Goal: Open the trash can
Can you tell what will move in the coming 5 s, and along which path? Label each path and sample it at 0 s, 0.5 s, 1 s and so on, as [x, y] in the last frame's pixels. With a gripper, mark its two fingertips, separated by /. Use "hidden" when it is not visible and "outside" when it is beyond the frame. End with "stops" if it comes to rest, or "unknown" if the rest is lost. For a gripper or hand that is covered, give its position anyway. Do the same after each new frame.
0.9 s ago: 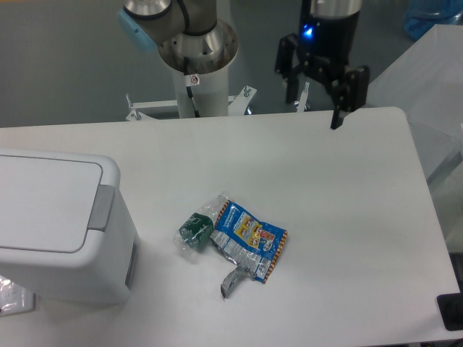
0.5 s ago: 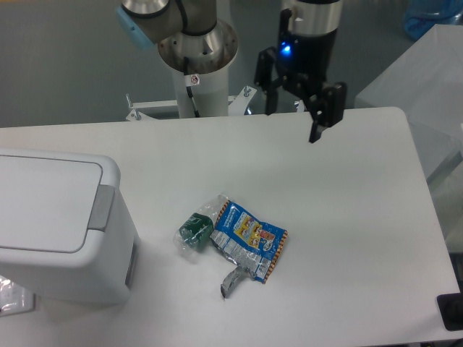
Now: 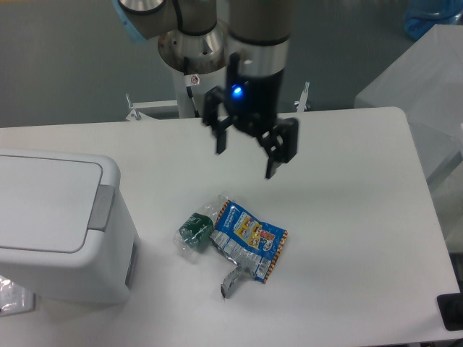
gripper: [257, 197]/[209, 176] [198, 218]/[144, 202] [171, 222]/[113, 209] [163, 232]/[103, 227] [159, 234]/[100, 230] [156, 235]/[98, 230] [157, 237]/[99, 232] [158, 239]/[100, 234] stops

